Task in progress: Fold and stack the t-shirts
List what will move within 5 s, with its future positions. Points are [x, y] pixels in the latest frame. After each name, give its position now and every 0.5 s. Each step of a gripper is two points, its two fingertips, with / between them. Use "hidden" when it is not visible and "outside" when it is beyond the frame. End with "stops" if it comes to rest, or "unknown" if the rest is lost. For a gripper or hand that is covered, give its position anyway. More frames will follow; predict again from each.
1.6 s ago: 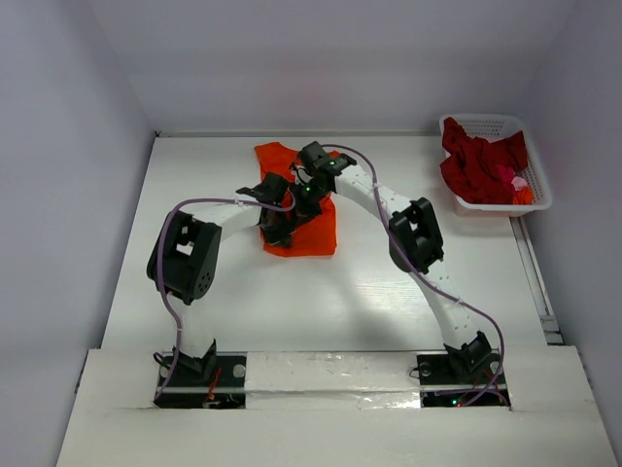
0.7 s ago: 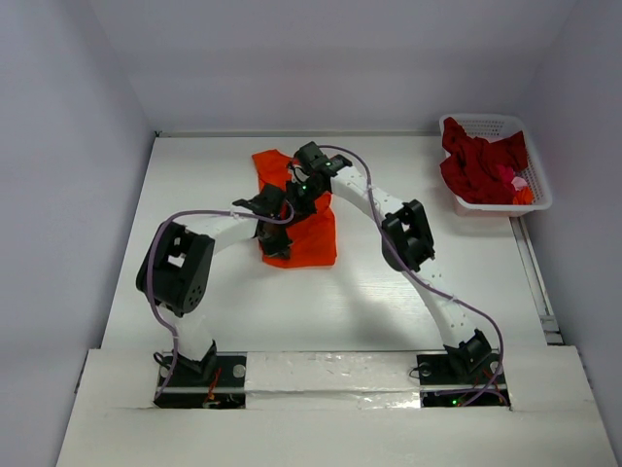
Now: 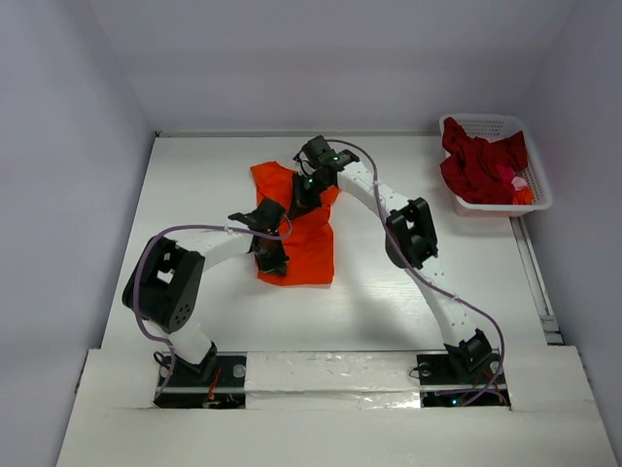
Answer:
robot's left gripper: [283, 274]/[285, 274] [281, 278]/[283, 277] [277, 281]/[280, 280] [275, 283]/[277, 282] [272, 290]/[274, 289] stops
robot's right gripper: [288, 219]/[288, 219] [299, 226]/[299, 226] [299, 263]/[299, 263] [288, 255]/[288, 255] [274, 233]/[274, 233] [292, 252]/[292, 252] [296, 262]/[296, 262] [283, 249]/[283, 249] [297, 230]/[297, 230] [306, 228]/[311, 228] [289, 232]/[298, 231]

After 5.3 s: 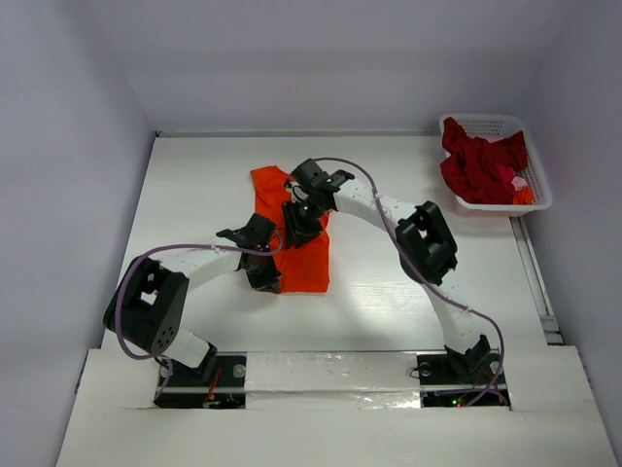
robot's right gripper: [286, 247]/[295, 247] [285, 250]/[285, 250] [275, 263]/[275, 263] [269, 251]/[269, 251] [282, 235]/[282, 235] [297, 218]/[297, 218] [293, 215]/[293, 215] [299, 263]/[299, 263] [292, 253]/[292, 253] [301, 241]/[301, 241] [309, 224]/[309, 224]

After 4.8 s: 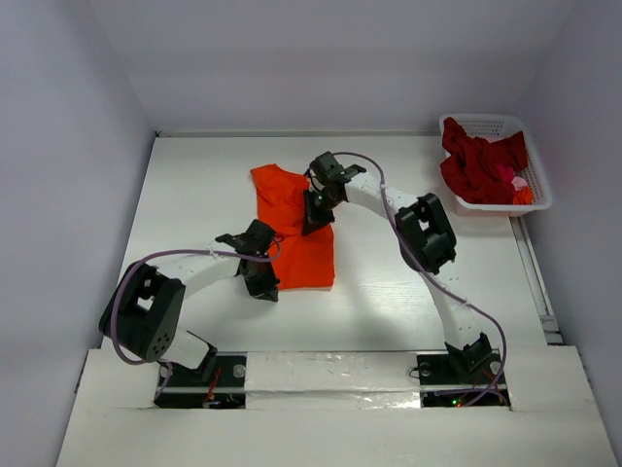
robot's left gripper: [274, 299]/[277, 298] [274, 300]/[276, 299] [284, 251]/[286, 250] [287, 264]/[290, 263] [289, 265]/[291, 264] [262, 208]/[286, 194] [233, 194]/[250, 180] [244, 194]/[257, 181] [241, 181]/[251, 169] [248, 176]/[256, 165] [252, 176]/[258, 165]
robot's right gripper: [305, 233]/[305, 233] [311, 217]/[311, 217] [313, 222]/[313, 222] [313, 221]/[313, 221] [305, 228]/[305, 228] [301, 191]/[325, 196] [355, 139]/[373, 152] [347, 164]/[362, 177] [341, 158]/[354, 172] [340, 164]/[353, 177] [337, 169]/[350, 182]

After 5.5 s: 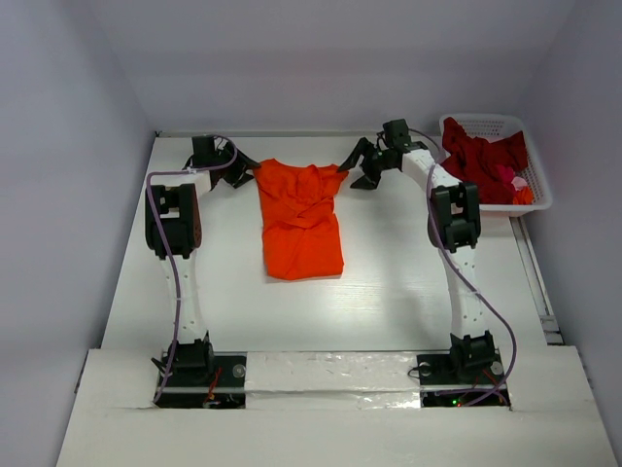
orange t-shirt: [300, 220] [300, 220] [300, 220] [300, 220] [300, 220] [300, 220] [301, 220] [301, 222] [305, 233] [306, 249] [308, 263]
robot's left gripper: [252, 176]/[259, 166] [253, 177]/[259, 166] [253, 177]/[260, 167] [254, 177]/[260, 167] [255, 178]/[259, 170] [256, 177]/[258, 174] [257, 178]/[258, 176] [258, 180]/[259, 178] [271, 198]/[272, 197] [267, 215]/[268, 214] [273, 233]/[274, 232]
robot's right gripper: [337, 172]/[350, 186] [335, 167]/[347, 181] [329, 171]/[339, 182] [332, 172]/[339, 180] [336, 177]/[336, 177] [336, 177]/[336, 177] [336, 177]/[336, 177] [337, 184]/[338, 184] [343, 195]/[343, 195] [348, 207]/[348, 207] [349, 221]/[349, 221]

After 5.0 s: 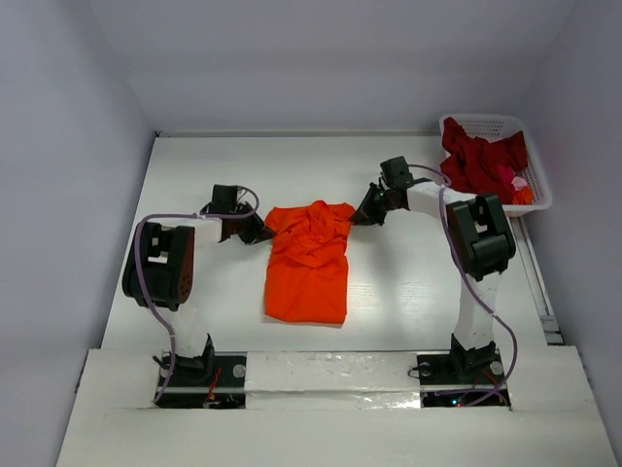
robot's left gripper: [274, 235]/[275, 233] [270, 238]/[274, 234] [248, 215]/[265, 200] [250, 220]/[264, 206] [257, 210]/[269, 196] [262, 210]/[274, 198] [266, 210]/[278, 199] [266, 212]/[278, 201] [267, 212]/[276, 205] [269, 213]/[274, 208] [272, 212]/[274, 211]
robot's right gripper: [349, 223]/[349, 223] [344, 228]/[346, 229] [336, 208]/[359, 222] [346, 203]/[368, 216] [348, 200]/[366, 211] [344, 201]/[362, 213] [345, 204]/[362, 216] [348, 211]/[363, 222] [351, 215]/[360, 221] [352, 217]/[357, 220] [354, 219]/[354, 219]

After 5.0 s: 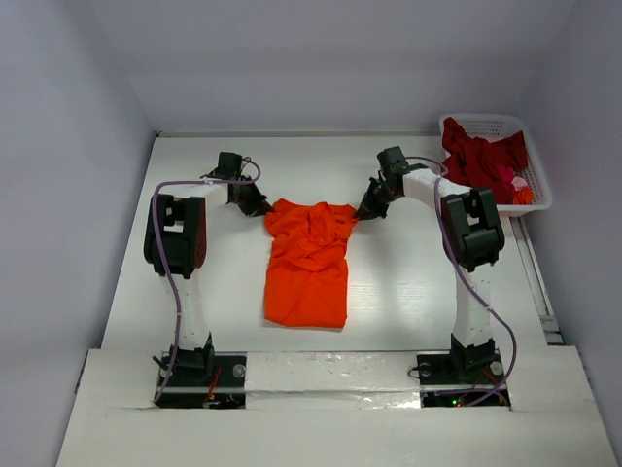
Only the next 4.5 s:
orange t-shirt: [308, 264] [307, 262] [309, 255] [308, 249] [308, 249] [308, 250] [308, 251] [309, 256] [311, 264] [312, 272]
robot's left gripper: [272, 212]/[274, 211] [271, 204]/[272, 203] [269, 198]/[270, 197] [261, 185]/[263, 184] [259, 187]/[261, 186] [257, 186]/[259, 184] [257, 196]/[259, 194] [256, 200]/[258, 199] [262, 220]/[264, 219] [259, 248]/[261, 247]
robot's right gripper: [354, 219]/[354, 219] [352, 208]/[352, 208] [349, 195]/[349, 195] [349, 190]/[349, 190] [350, 189]/[350, 189] [353, 202]/[353, 202] [353, 207]/[353, 207] [356, 224]/[356, 224] [358, 233]/[358, 233] [366, 262]/[366, 262]

